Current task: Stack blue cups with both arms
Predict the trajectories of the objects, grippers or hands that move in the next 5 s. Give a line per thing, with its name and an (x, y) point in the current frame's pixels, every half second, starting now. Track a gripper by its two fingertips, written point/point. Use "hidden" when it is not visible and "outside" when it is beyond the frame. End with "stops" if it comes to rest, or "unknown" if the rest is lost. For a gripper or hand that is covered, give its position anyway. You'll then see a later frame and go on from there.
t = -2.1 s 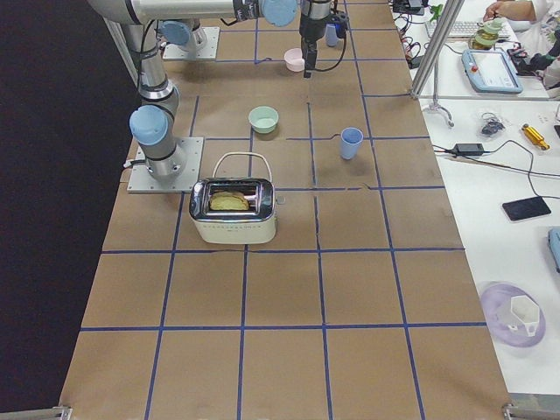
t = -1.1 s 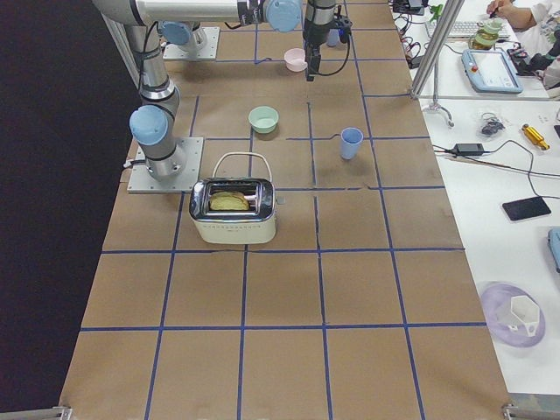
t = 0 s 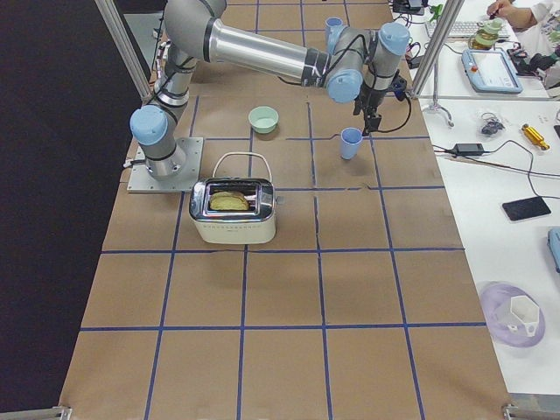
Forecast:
blue cup: (351, 144) (351, 144) (350, 140) (347, 123) (345, 106) (341, 94) (334, 91) (333, 87) (334, 82) (336, 76) (339, 65)
blue cup: (333, 32) (333, 32) (333, 32) hidden hidden hidden hidden hidden hidden (343, 82) (343, 82)
robot's left gripper: outside/(324, 0) (338, 6)/(339, 17) (334, 20)/(335, 31) (333, 29)/(334, 36) (334, 32)/(334, 32) (340, 37)/(340, 38) (347, 64)/(347, 65) (342, 78)/(342, 80) (341, 56)/(341, 66) (328, 5)/(329, 17) outside/(312, 1)
robot's right gripper: (356, 115)/(364, 134) (354, 134)/(360, 153) (350, 143)/(353, 157) (352, 146)/(353, 150) (355, 123)/(355, 124) (340, 94)/(340, 95) (336, 94)/(336, 94) (335, 94)/(335, 95) (335, 94)/(336, 95) (337, 84)/(338, 85) (339, 65)/(339, 66)

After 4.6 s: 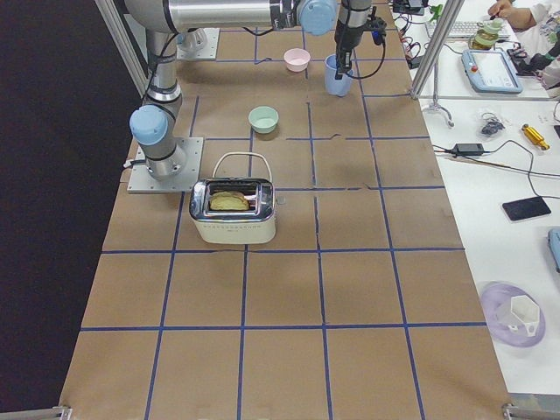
blue cup: (336, 75) (340, 62) (343, 58) (345, 61) (346, 64) (345, 70) stops
robot's left gripper: outside/(324, 11) outside outside stops
robot's right gripper: (338, 79)/(338, 80) (339, 62)/(339, 63) (346, 52)/(346, 52) (349, 54)/(349, 55) (347, 64)/(347, 65) (348, 70)/(347, 72) (350, 53)/(348, 64) (339, 46)/(338, 61) (312, 53)/(311, 71) (303, 58)/(301, 76) (302, 60)/(301, 78)

